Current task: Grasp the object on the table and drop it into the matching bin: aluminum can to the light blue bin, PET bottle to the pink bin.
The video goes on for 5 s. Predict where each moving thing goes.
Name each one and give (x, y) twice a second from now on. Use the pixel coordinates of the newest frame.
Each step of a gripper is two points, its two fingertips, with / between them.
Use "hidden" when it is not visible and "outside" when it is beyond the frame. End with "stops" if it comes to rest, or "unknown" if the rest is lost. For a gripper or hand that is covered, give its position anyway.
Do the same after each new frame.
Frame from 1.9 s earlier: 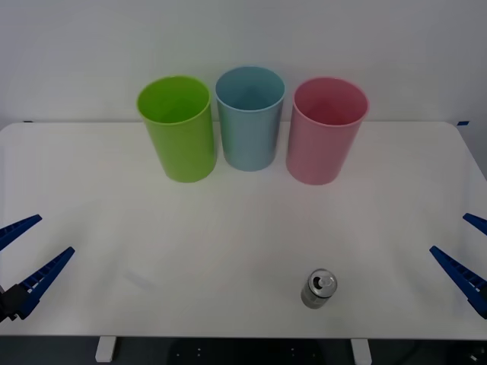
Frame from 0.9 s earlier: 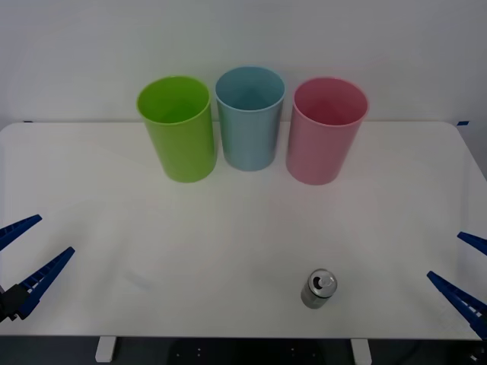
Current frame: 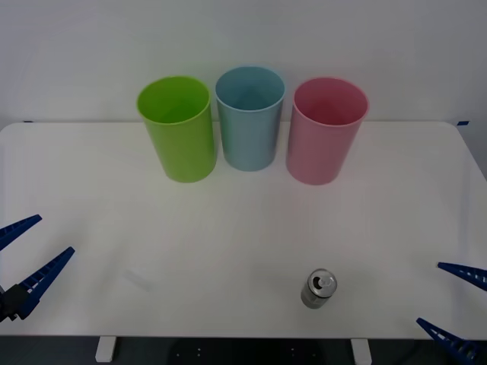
aluminum can: (319, 288) (319, 288) (319, 288) (319, 288) (319, 288) (319, 288) (319, 288) (319, 288) (318, 287) (317, 283) (324, 268)
right gripper: (418, 319)/(438, 265) (397, 322)/(417, 268) (374, 319)/(394, 267) (350, 316)/(372, 266) (329, 312)/(351, 265) (312, 309)/(335, 263) (296, 307)/(320, 261) (294, 301)/(313, 265) (296, 294)/(310, 268) (301, 287)/(312, 271) (307, 271)/(318, 257)

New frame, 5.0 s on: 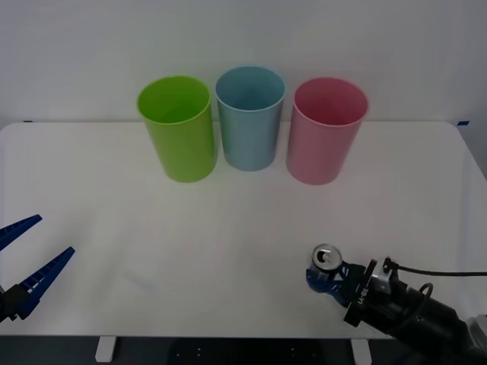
aluminum can: (324, 268) (333, 234) (339, 191) (340, 139) (328, 103) (312, 80) (294, 66) (275, 55) (258, 45) (253, 45) (253, 50)
right gripper: (307, 271)/(318, 257) (315, 236)/(327, 224) (320, 191)/(333, 181) (319, 138)/(334, 129) (308, 101)/(324, 93) (292, 78)/(308, 70) (275, 64)/(291, 57) (258, 52)/(274, 46) (242, 42)/(259, 36) (236, 41)/(255, 34) (230, 40)/(261, 32)

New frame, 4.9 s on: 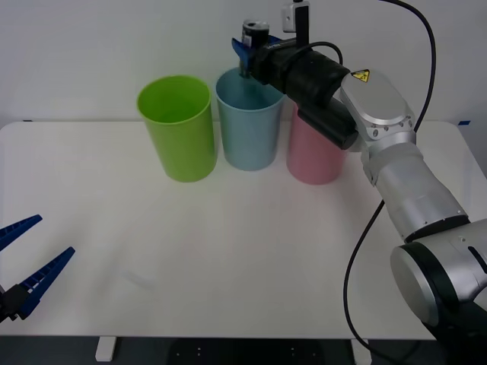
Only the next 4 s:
right gripper: (233, 39)/(259, 32) (224, 42)/(266, 32) (233, 44)/(277, 33) (251, 66)/(293, 49) (282, 109)/(320, 84) (319, 160)/(353, 126) (353, 205)/(384, 163) (378, 234)/(408, 188) (393, 255)/(422, 208)

